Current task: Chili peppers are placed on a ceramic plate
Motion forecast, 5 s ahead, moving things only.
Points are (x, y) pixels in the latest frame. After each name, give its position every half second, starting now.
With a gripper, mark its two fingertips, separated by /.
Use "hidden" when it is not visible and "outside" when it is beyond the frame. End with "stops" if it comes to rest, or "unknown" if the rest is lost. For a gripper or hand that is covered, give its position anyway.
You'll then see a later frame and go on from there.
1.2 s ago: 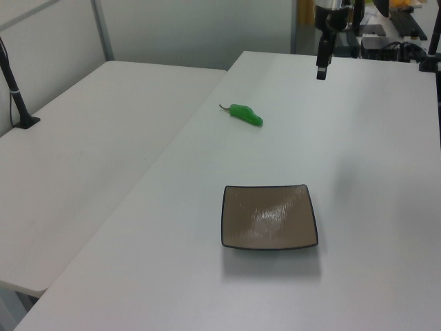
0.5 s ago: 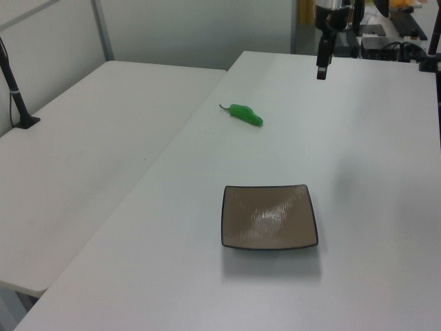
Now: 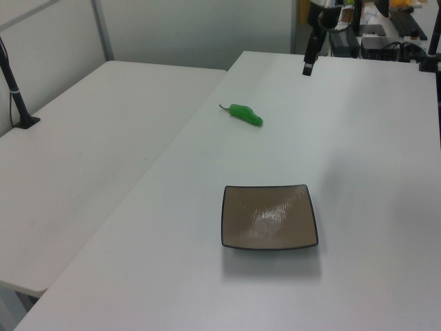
green chili pepper: (245, 114) (245, 114) (245, 114) (245, 114) (245, 114) (245, 114) (245, 114) (244, 110) (250, 103) (259, 103) (262, 114)
gripper: (312, 59)/(306, 74) (284, 62)/(270, 73) (272, 69)/(257, 79) (259, 83)/(244, 93) (255, 97)/(240, 107) (251, 105)/(236, 115) (244, 113)/(238, 117) (242, 106)/(236, 110) (250, 104)/(244, 109) (261, 100)/(255, 104) (261, 115)/(255, 119)

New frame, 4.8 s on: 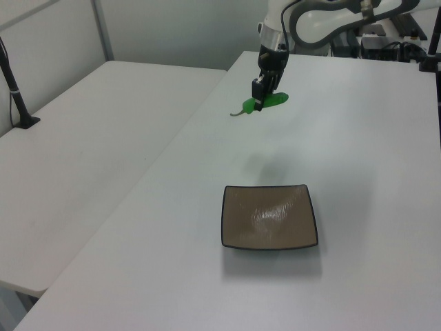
green chili pepper: (264, 103) (258, 131) (275, 189) (281, 210) stops
gripper: (263, 105)/(257, 109) (257, 134)/(252, 139) (266, 171)/(262, 179) (272, 167)/(261, 186) (282, 151)/(275, 172) (313, 103)/(305, 122) (331, 75)/(322, 90) (332, 75)/(324, 88) (331, 79)/(323, 92) (329, 76)/(321, 89) (329, 72)/(320, 85)

